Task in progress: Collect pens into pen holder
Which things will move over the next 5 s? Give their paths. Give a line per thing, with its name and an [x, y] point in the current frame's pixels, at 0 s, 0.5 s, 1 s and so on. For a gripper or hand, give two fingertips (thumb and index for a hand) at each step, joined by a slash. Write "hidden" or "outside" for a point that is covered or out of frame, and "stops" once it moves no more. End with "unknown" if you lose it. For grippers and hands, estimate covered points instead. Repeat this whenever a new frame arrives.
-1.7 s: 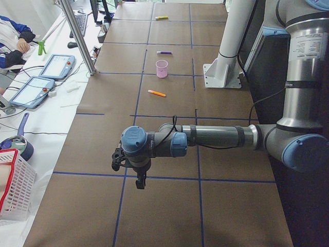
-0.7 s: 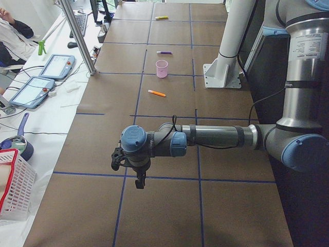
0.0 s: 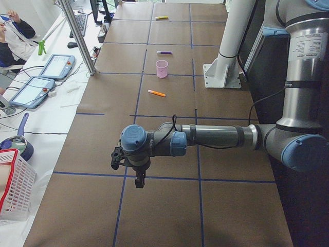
hand on the right: [10, 16]/[7, 13] [8, 15]/[5, 12] [6, 16]/[3, 14] [6, 18]/[2, 15] [5, 16]/[2, 14] stops
robot's left gripper: [142, 184]/[145, 165] [141, 182]/[144, 163] [133, 166]/[138, 149] [131, 136]/[139, 123] [136, 130]/[143, 118] [147, 140]/[151, 127] [154, 143]/[157, 131] [153, 146]/[156, 134] stops

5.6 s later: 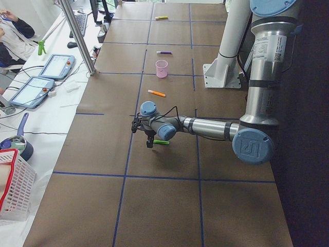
green highlighter pen: [158, 142] [158, 142] [158, 142] [158, 142] [158, 142] [158, 139] [156, 128] [154, 101] [153, 74] [153, 53] [158, 55]
robot's left gripper: [152, 147]/[154, 135] [150, 148]/[153, 136] [151, 147]/[153, 136] [152, 146]/[155, 137] [154, 146]/[156, 139] [154, 144]/[155, 141] [150, 131]/[151, 128] [135, 98]/[137, 96] [139, 66]/[141, 65] [149, 50]/[151, 48] [154, 52]/[155, 51]

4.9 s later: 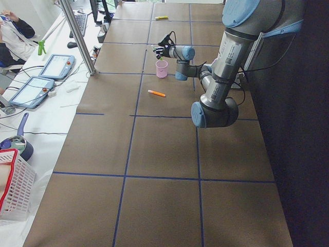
green highlighter pen: [157, 54] [158, 58] [160, 64] [161, 68] [161, 68] hidden hidden hidden hidden hidden hidden
hand on the left: [1, 31]/[1, 28] [7, 28]/[8, 24] [7, 27]/[9, 23] [4, 28]/[6, 25] [2, 32]/[2, 30] stops
robot's left gripper: [154, 51]/[155, 49] [154, 56]/[156, 54] [156, 58]/[158, 56] [156, 59]/[163, 52] [152, 55]/[160, 48] [142, 62]/[151, 55] [139, 73]/[147, 66] stops
robot's right gripper: [168, 1]/outside [168, 1]/outside [168, 1]/outside [169, 1]/outside [168, 2]/outside [167, 8]/[167, 4] [163, 15]/[161, 11] [161, 18]/[159, 14] [161, 19]/[159, 15] stops

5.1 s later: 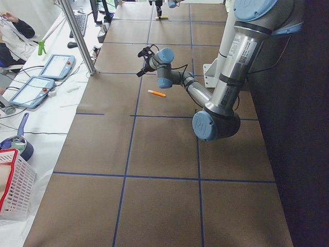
yellow highlighter pen: [161, 17] [158, 13] [154, 8] [150, 4] [146, 16] hidden hidden hidden hidden hidden hidden
hand on the left: [2, 32]/[1, 29] [2, 31]/[1, 28] [2, 30]/[1, 27] [2, 29]/[1, 25] [3, 29]/[3, 26] [4, 29]/[4, 26] [5, 29]/[6, 25] [6, 28]/[7, 25] [6, 28]/[7, 26] [6, 28]/[7, 26] [5, 29]/[5, 26]
hand on the right: [5, 17]/[1, 14] [5, 17]/[1, 14] [5, 17]/[1, 14] [5, 17]/[1, 14] [7, 18]/[3, 15] [8, 19]/[5, 16] [9, 20]/[5, 17] [9, 20]/[6, 18] [11, 19]/[8, 17] stops
robot's left gripper: [138, 75]/[147, 68] [138, 75]/[147, 68] [139, 78]/[148, 71] [144, 87]/[152, 80] [146, 91]/[154, 83] [147, 92]/[154, 84] stops
robot's right gripper: [160, 20]/[158, 18] [159, 20]/[159, 19] [155, 16]/[155, 16] [147, 6]/[146, 5] [141, 10]/[141, 10] [144, 31]/[143, 30] [149, 46]/[148, 46] [154, 54]/[153, 53] [156, 58]/[155, 57] [158, 61]/[156, 58] [159, 58]/[155, 54]

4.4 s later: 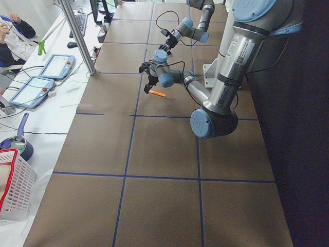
orange highlighter pen: [157, 93] [157, 93] [157, 93] [157, 93] [157, 93] [157, 93] [157, 93] [157, 93] [155, 85] [151, 72] [147, 58]
robot's left gripper: [147, 94]/[154, 86] [147, 94]/[154, 87] [147, 93]/[154, 86] [147, 93]/[153, 85] [149, 94]/[155, 87] [151, 94]/[156, 87] [151, 95]/[156, 89] [151, 95]/[155, 90] [153, 94]/[154, 92] [149, 84]/[150, 82] [143, 60]/[144, 58]
robot's right gripper: [158, 60]/[156, 58] [160, 60]/[155, 55] [158, 52]/[154, 46] [157, 43]/[155, 37] [157, 41]/[156, 35] [157, 40]/[156, 34] [157, 40]/[156, 34] [157, 40]/[156, 34] [157, 40]/[156, 34] [157, 39]/[157, 34] [158, 39]/[159, 34]

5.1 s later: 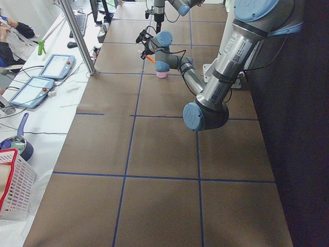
orange highlighter pen: [147, 57] [152, 58] [155, 59] [156, 60] [158, 64] [161, 67] stops
robot's left gripper: [142, 57]/[143, 55] [148, 54]/[150, 52] [152, 56]/[154, 54] [151, 58]/[152, 56] [152, 61]/[155, 56] [152, 59]/[158, 52] [144, 59]/[152, 50] [132, 66]/[140, 56] [128, 74]/[137, 64] [128, 77]/[137, 67] [128, 78]/[137, 69]
robot's right gripper: [158, 39]/[159, 34] [158, 39]/[159, 34] [158, 40]/[160, 35] [158, 40]/[159, 35] [158, 40]/[159, 35] [158, 40]/[160, 35] [159, 42]/[160, 37] [158, 50]/[159, 44] [160, 54]/[160, 48] stops

